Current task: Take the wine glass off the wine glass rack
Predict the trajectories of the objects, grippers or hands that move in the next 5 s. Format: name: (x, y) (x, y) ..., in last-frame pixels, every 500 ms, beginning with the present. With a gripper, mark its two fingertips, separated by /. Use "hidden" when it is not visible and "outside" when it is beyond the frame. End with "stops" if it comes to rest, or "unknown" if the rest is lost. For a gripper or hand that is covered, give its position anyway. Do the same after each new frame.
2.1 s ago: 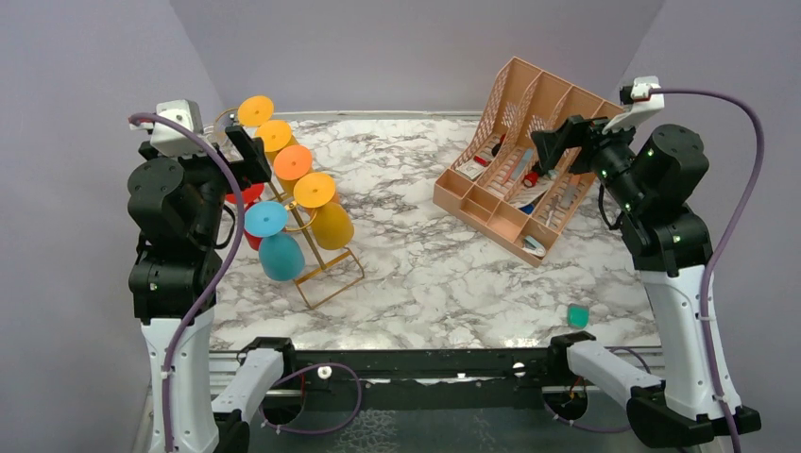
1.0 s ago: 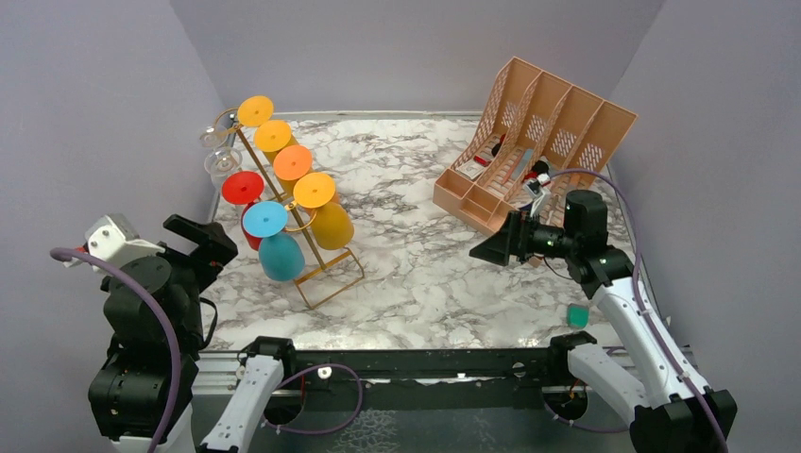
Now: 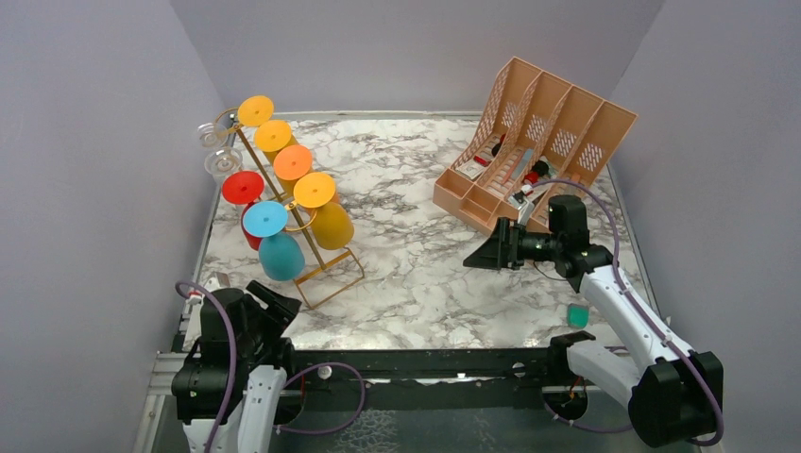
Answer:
gold wire glass rack: (285, 213) (285, 213) (285, 213) (285, 213) (285, 213) (287, 203) (293, 184) (296, 176) stops
clear wine glass: (238, 190) (238, 190) (238, 190) (238, 190) (238, 190) (242, 183) (254, 171) (259, 165) stops
blue wine glass: (275, 244) (275, 244) (275, 244) (275, 244) (275, 244) (287, 229) (314, 198) (325, 185) stops
red wine glass: (254, 213) (254, 213) (254, 213) (254, 213) (254, 213) (262, 202) (280, 182) (288, 173) stops
yellow wine glass: (325, 213) (325, 213) (325, 213) (325, 213) (325, 213) (331, 195) (344, 159) (348, 143) stops
orange wine glass: (303, 184) (303, 184) (303, 184) (303, 184) (303, 184) (305, 170) (312, 143) (315, 131) stops
yellow wine glass: (284, 159) (284, 159) (284, 159) (284, 159) (284, 159) (283, 149) (282, 130) (282, 122) stops
yellow wine glass: (267, 134) (267, 134) (267, 134) (267, 134) (267, 134) (261, 127) (254, 116) (251, 112) stops
robot's left gripper: (281, 324)/(299, 302) (281, 316)/(301, 296) (245, 294)/(275, 272) (236, 292)/(269, 267) (233, 287)/(267, 263) (230, 285)/(265, 260) (233, 284)/(267, 260) (242, 281)/(275, 256) (239, 267)/(267, 238) (247, 265)/(270, 236) (256, 262)/(280, 236)
robot's right gripper: (465, 261)/(478, 262) (464, 262)/(477, 263) (406, 297)/(423, 289) (362, 286)/(380, 275) (337, 294)/(355, 289) (333, 262)/(352, 260) (348, 214)/(368, 215) (358, 201)/(377, 201) (371, 214)/(386, 212) (353, 260)/(366, 257) (333, 254)/(348, 253)

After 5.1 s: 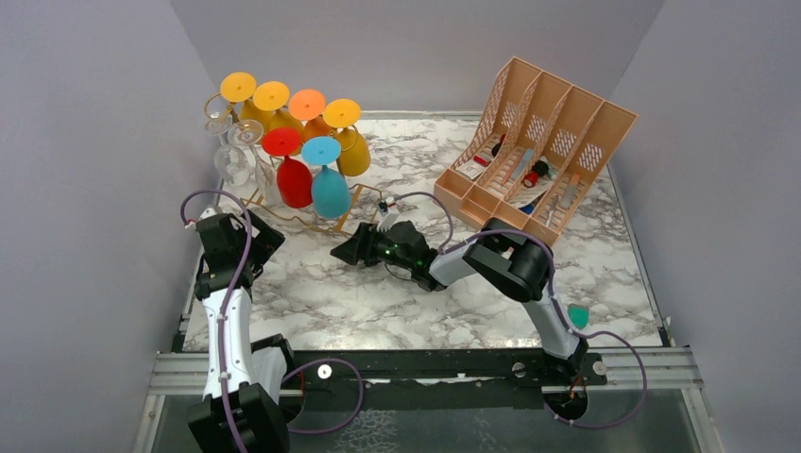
gold wire glass rack: (297, 173) (298, 167) (296, 152) stops
clear wine glass: (260, 164) (265, 161) (272, 157) stops
blue wine glass: (328, 180) (332, 171) (340, 149) (342, 139) stops
red wine glass: (290, 169) (295, 163) (302, 149) (304, 141) stops
yellow wine glass: (349, 139) (350, 130) (347, 110) (344, 100) stops
orange wine glass: (315, 128) (315, 122) (312, 107) stops
yellow wine glass: (282, 120) (280, 116) (277, 107) stops
robot's left gripper: (257, 259)/(280, 234) (263, 254)/(287, 230) (285, 253)/(308, 233) (310, 255)/(335, 241) (308, 245)/(336, 235) (309, 242)/(336, 233) (311, 241)/(338, 233) (300, 218)/(327, 207) (232, 164)/(268, 141) (199, 148)/(226, 122) (209, 129)/(221, 114)
robot's right gripper: (332, 251)/(347, 250) (334, 236)/(348, 236) (351, 205)/(363, 206) (371, 216)/(388, 213) (433, 228)/(457, 227) (459, 223)/(482, 224) (448, 211)/(477, 211) (449, 216)/(476, 219) (459, 218)/(484, 218) (467, 216)/(492, 214) (470, 216)/(493, 215)

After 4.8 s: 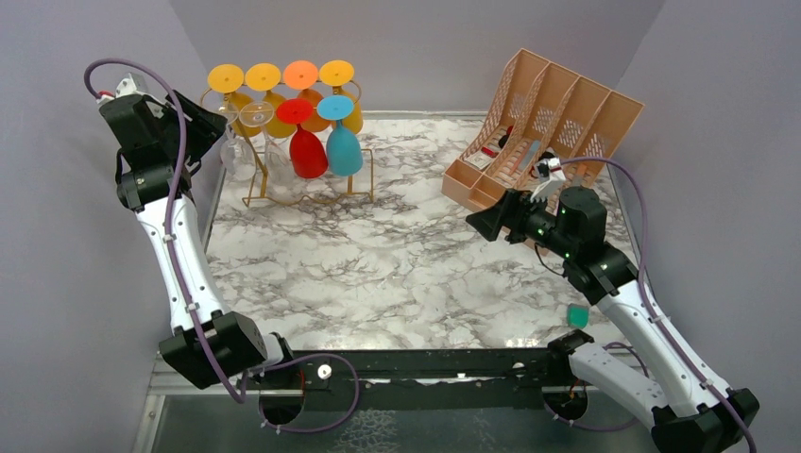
clear wine glass: (235, 145) (235, 145) (229, 142) (227, 139) (223, 146) (224, 148) (226, 151) (232, 157) (237, 185) (279, 219) (327, 234)
robot's left gripper: (206, 134)/(222, 117) (208, 126)/(217, 115) (210, 120)/(212, 117) (208, 117)/(210, 115) (204, 119)/(204, 117) (204, 119)/(204, 118) (202, 120)/(202, 119) (209, 131)/(209, 130) (219, 158)/(220, 157) (289, 198)/(289, 197) (329, 215)/(330, 215)

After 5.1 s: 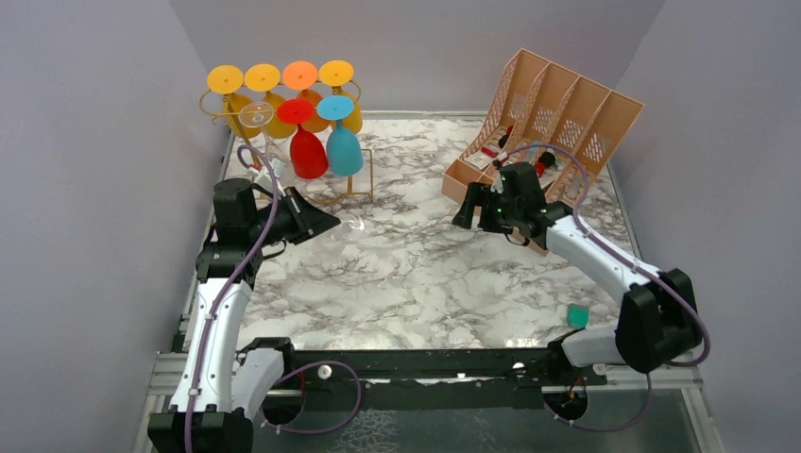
clear wine glass: (335, 234) (381, 257) (401, 268) (414, 265) (418, 260) (422, 255) stops
robot's left gripper: (339, 219)/(340, 219) (384, 242)/(385, 242) (415, 258)/(416, 258) (426, 259)/(427, 259) (423, 247)/(424, 248) (426, 245)/(427, 245) (424, 247)/(429, 248) (426, 257)/(430, 258) (433, 261)/(434, 261) (416, 281)/(416, 281) (410, 297)/(410, 297)
robot's right gripper: (454, 221)/(481, 225) (438, 207)/(463, 209) (436, 188)/(460, 188) (440, 200)/(460, 200) (448, 256)/(452, 252) (445, 264)/(444, 261) (440, 259)/(440, 259) (441, 260)/(441, 260) (441, 261)/(441, 261) (446, 234)/(451, 228) (444, 218)/(455, 212)

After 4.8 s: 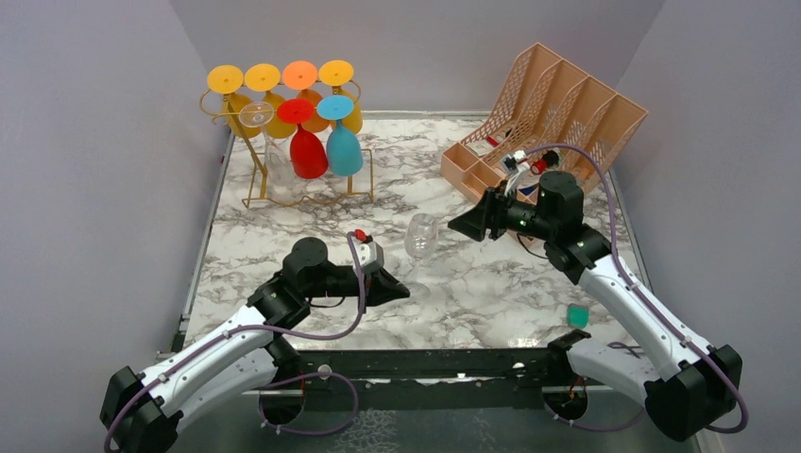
clear wine glass: (421, 248) (425, 255) (425, 261) (428, 264) (427, 261) (425, 257) (423, 253) (426, 231) (431, 217) (423, 207) (417, 200)
robot's left gripper: (411, 292)/(411, 292) (408, 300)/(408, 300) (404, 304)/(404, 304) (403, 306)/(403, 306) (401, 305)/(401, 306) (396, 289)/(395, 311) (390, 259)/(399, 300) (350, 236)/(384, 251) (315, 233)/(354, 236) (310, 234)/(349, 236) (308, 233)/(347, 235)
robot's right gripper: (450, 223)/(460, 217) (434, 217)/(445, 210) (432, 236)/(432, 233) (435, 241)/(434, 240) (435, 244)/(435, 244) (432, 247)/(432, 247) (439, 237)/(440, 237) (439, 215)/(440, 214) (424, 208)/(425, 208) (414, 203)/(415, 203) (406, 196)/(408, 195)

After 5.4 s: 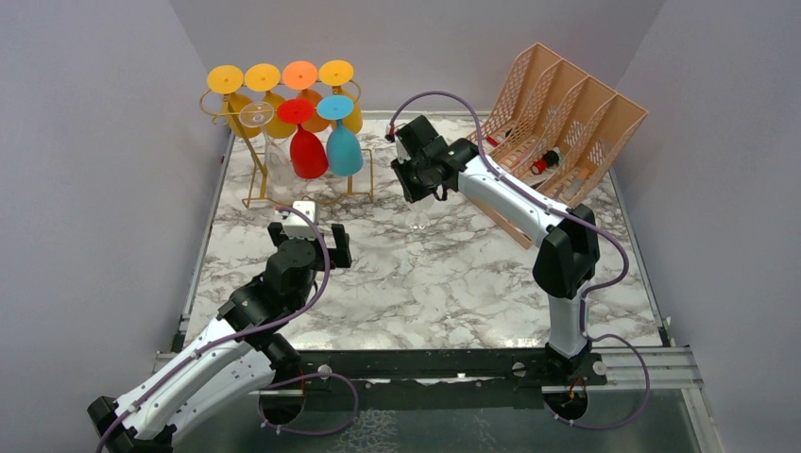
robot's left gripper: (307, 233)/(346, 235) (306, 233)/(346, 235) (309, 234)/(348, 237) (318, 241)/(356, 244) (300, 244)/(330, 231) (271, 194)/(298, 171) (236, 154)/(257, 126) (244, 138)/(251, 121) (240, 130)/(244, 118) (246, 121)/(248, 114) (247, 116)/(247, 115)
robot's right gripper: (406, 199)/(412, 195) (402, 194)/(412, 188) (411, 187)/(429, 178) (447, 218)/(476, 211) (457, 230)/(484, 231) (467, 233)/(496, 235) (472, 233)/(503, 234) stops

